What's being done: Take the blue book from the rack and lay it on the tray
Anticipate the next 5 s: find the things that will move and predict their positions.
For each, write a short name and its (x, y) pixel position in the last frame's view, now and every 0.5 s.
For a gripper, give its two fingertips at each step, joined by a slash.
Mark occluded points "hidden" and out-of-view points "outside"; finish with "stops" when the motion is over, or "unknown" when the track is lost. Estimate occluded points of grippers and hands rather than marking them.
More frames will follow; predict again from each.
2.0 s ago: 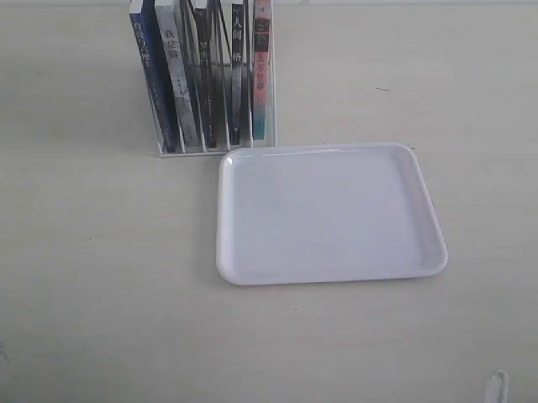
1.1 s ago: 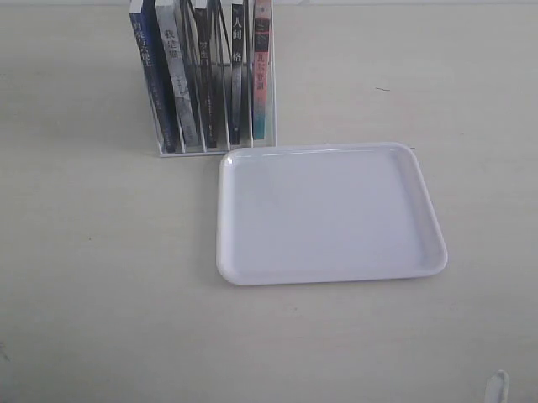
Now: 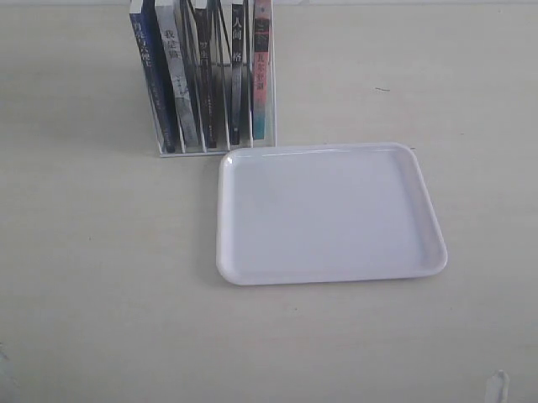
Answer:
pink and teal book: (261, 70) (261, 70) (261, 70) (261, 70) (261, 70) (261, 70) (261, 70) (261, 70) (268, 53) (270, 28) (269, 24)

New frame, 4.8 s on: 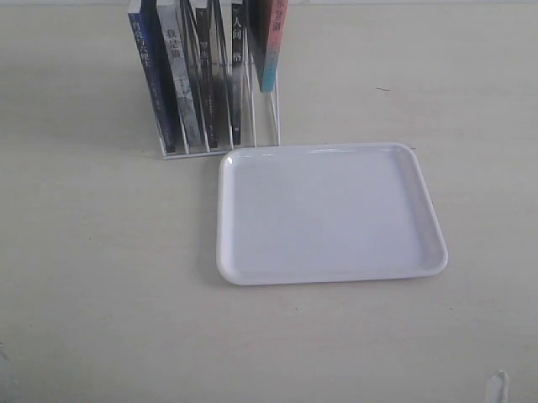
pink and teal book: (269, 17) (268, 36) (267, 54) (266, 73) stops
dark brown book: (207, 73) (207, 73) (207, 73) (207, 73) (207, 73) (207, 73) (207, 73) (207, 73) (207, 73) (216, 73) (216, 50)
black robot gripper: outside outside outside outside outside outside outside outside (179, 9)/(230, 3) (197, 9)/(222, 5) outside

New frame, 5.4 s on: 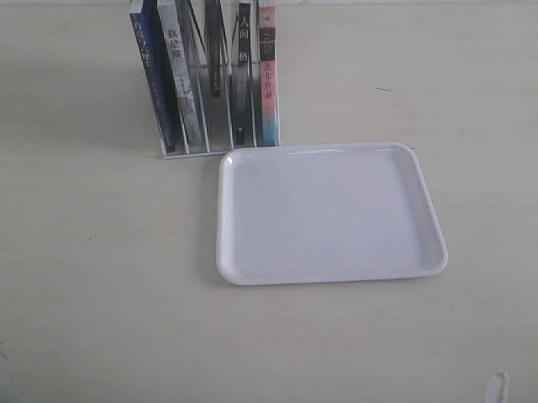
blue book: (156, 76) (156, 76) (156, 76) (156, 76) (156, 76) (156, 76) (156, 76) (157, 76) (159, 77) (162, 77) (166, 77)
dark brown book: (214, 27) (214, 18) (216, 26) (219, 58) (219, 66) stops
black robot gripper: outside outside outside (203, 1)/(223, 0) outside outside outside outside (113, 25)/(158, 18) (122, 28)/(161, 21) (143, 23)/(162, 21)

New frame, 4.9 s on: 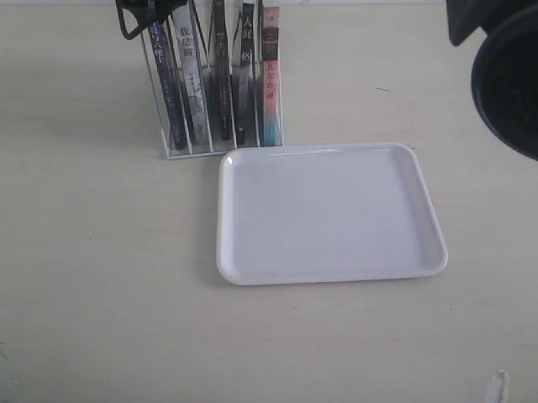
blue book: (166, 77) (166, 77) (164, 61) (158, 28) (153, 8) hidden hidden hidden hidden (514, 29) (486, 49)

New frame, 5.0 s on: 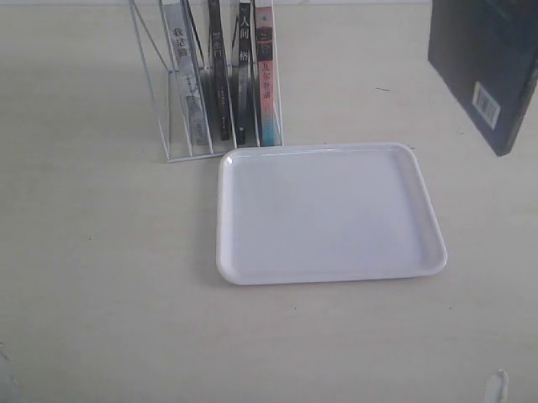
blue book: (486, 49) (420, 55) (432, 71) (445, 86) (402, 127) (428, 140) (398, 145) (357, 158) (342, 182) (331, 213) (325, 224)
black robot gripper: outside outside outside (461, 32)/(481, 25) (402, 89)/(421, 82) (412, 120)/(432, 115) (367, 126)/(387, 118) (316, 141)/(335, 129) (288, 183)/(320, 162) (257, 227)/(339, 181) (263, 208)/(340, 171)

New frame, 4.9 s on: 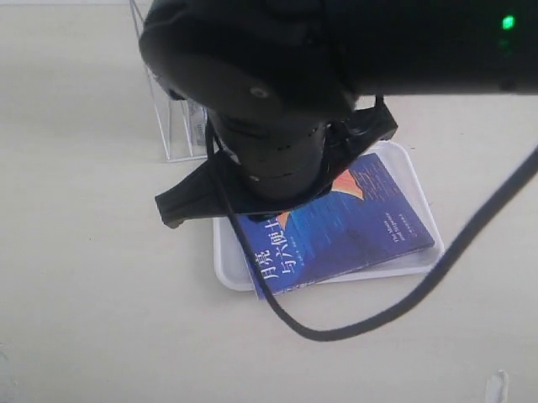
black robot gripper: (257, 219)/(334, 181) (288, 164)/(364, 132) outside outside outside outside outside outside outside outside outside

